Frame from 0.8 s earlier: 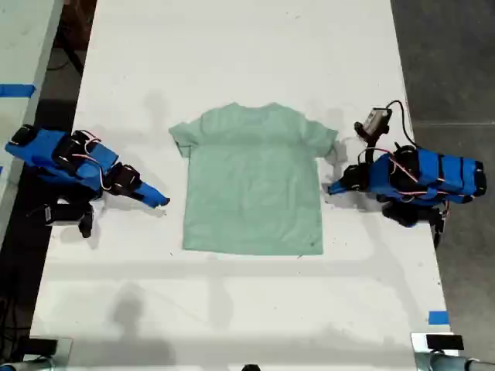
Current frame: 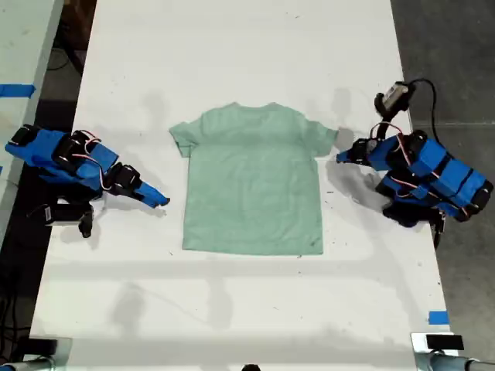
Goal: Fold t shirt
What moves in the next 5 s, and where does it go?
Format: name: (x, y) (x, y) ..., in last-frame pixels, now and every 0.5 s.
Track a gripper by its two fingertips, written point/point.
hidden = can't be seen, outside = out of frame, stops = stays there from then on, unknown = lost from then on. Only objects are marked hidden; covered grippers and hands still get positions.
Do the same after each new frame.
robot's right gripper: (342, 158)/(345, 159) (334, 133)/(345, 135) (339, 132)/(349, 134) (304, 136)/(305, 136) (272, 165)/(275, 164) (311, 163)/(312, 163) (324, 176)/(325, 176) stops

